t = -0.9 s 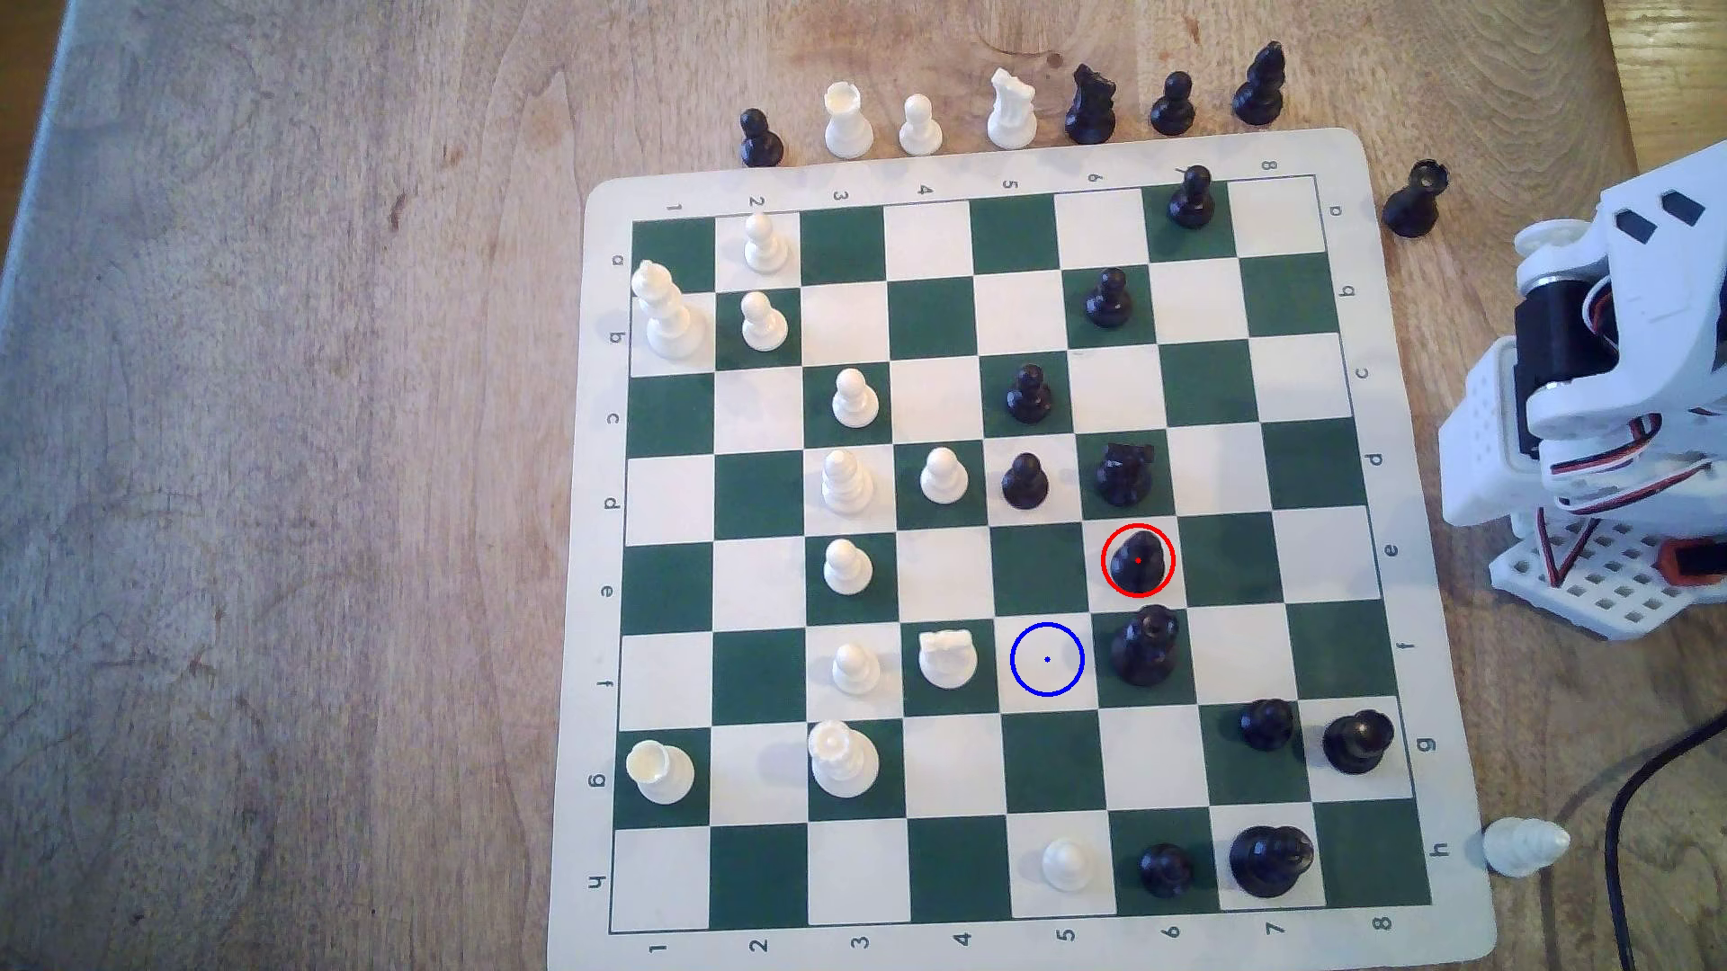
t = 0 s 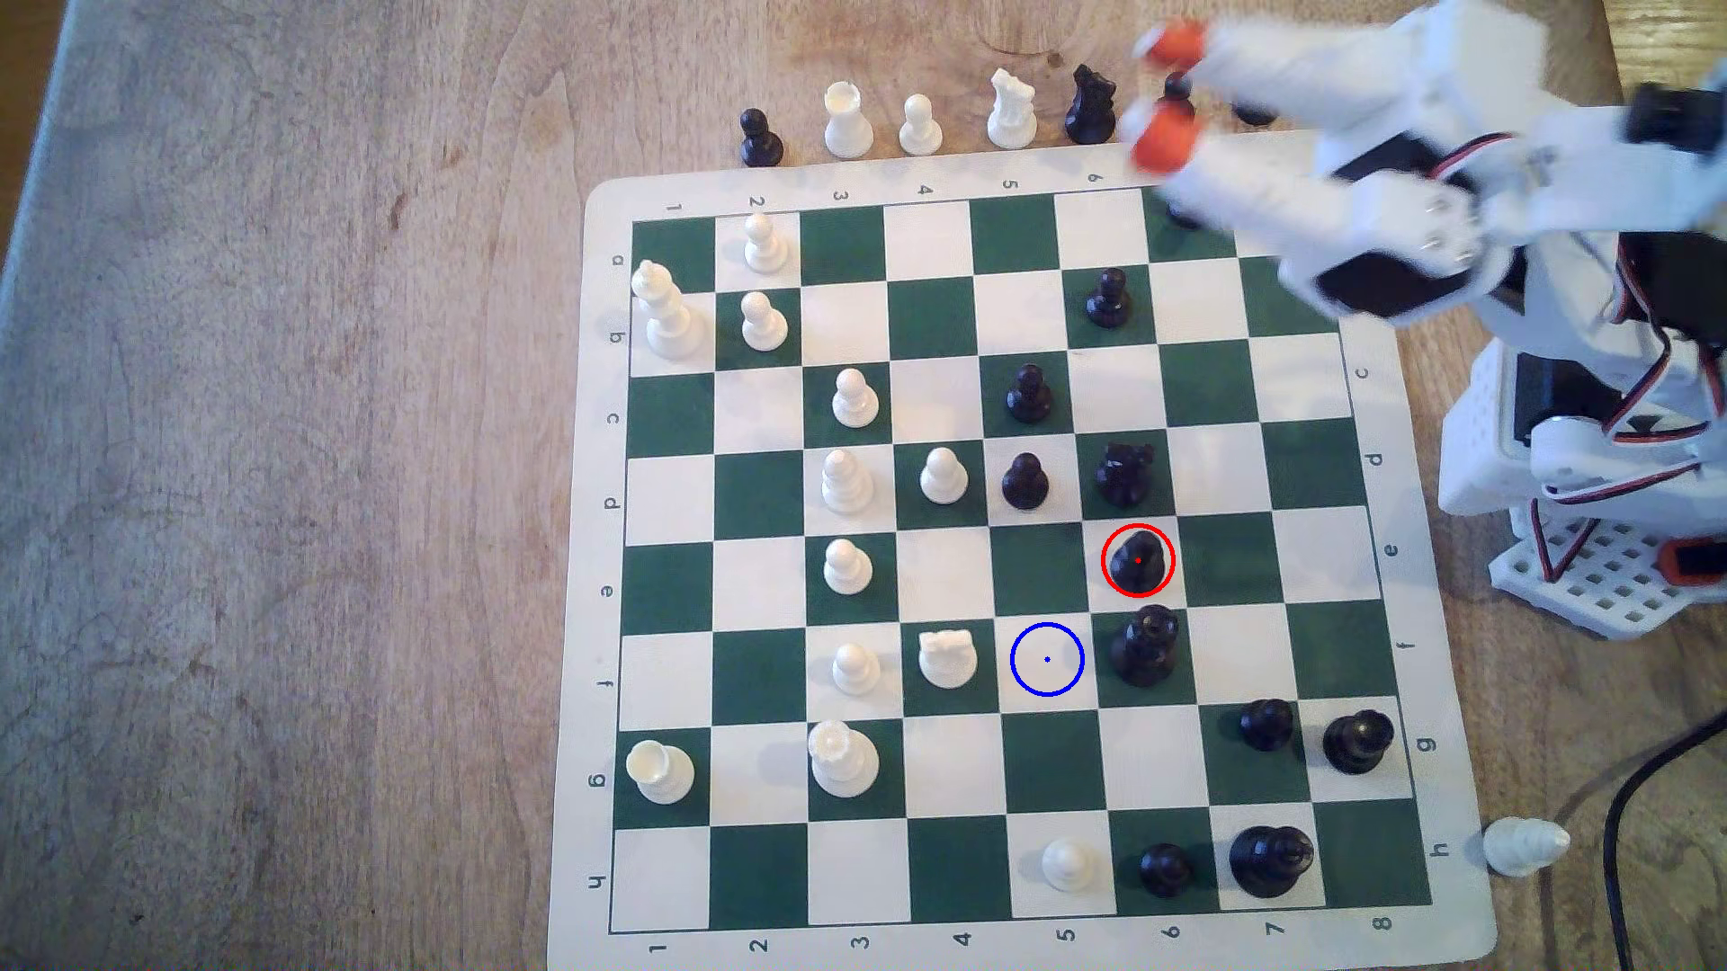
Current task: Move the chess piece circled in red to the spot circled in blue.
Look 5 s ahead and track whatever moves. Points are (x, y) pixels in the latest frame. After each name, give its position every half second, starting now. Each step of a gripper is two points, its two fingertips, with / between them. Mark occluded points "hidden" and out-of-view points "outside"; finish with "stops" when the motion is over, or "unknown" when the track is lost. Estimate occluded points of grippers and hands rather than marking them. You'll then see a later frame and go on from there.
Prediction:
black chess bishop: (1139, 561) (1139, 561) (1139, 561) (1139, 561) (1139, 561) (1139, 561) (1139, 561) (1137, 559) (1152, 531) (1081, 556) (1044, 621)
gripper: (1102, 135)/(1110, 97) (1141, 390)/(1140, 366) (1210, 503)/(1196, 458) (1192, 536)/(1177, 495) (1165, 563)/(1151, 527) (1149, 571)/(1134, 533) (1141, 577)/(1126, 539) (1143, 576)/(1134, 556) (1173, 547)/(1166, 529) (1104, 532)/(1096, 512) (1058, 644)/(1047, 625)

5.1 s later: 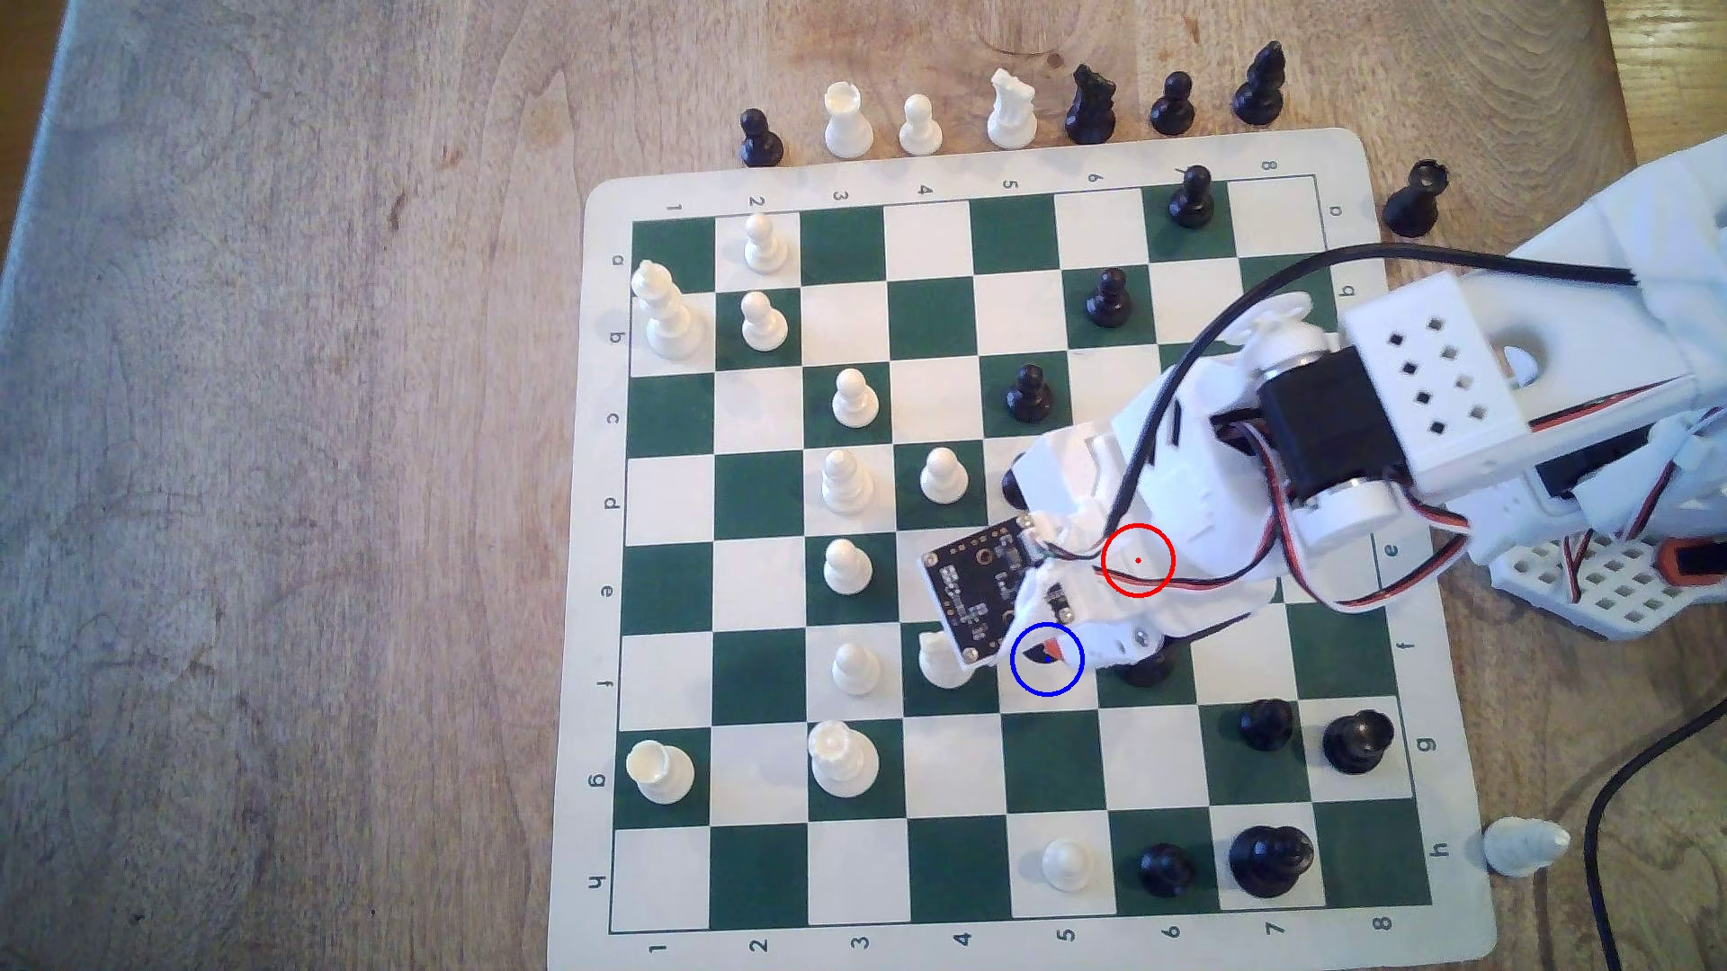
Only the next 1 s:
gripper: (1061, 649)/(1051, 631) (1054, 681)/(1043, 664) (1058, 686)/(1047, 670)

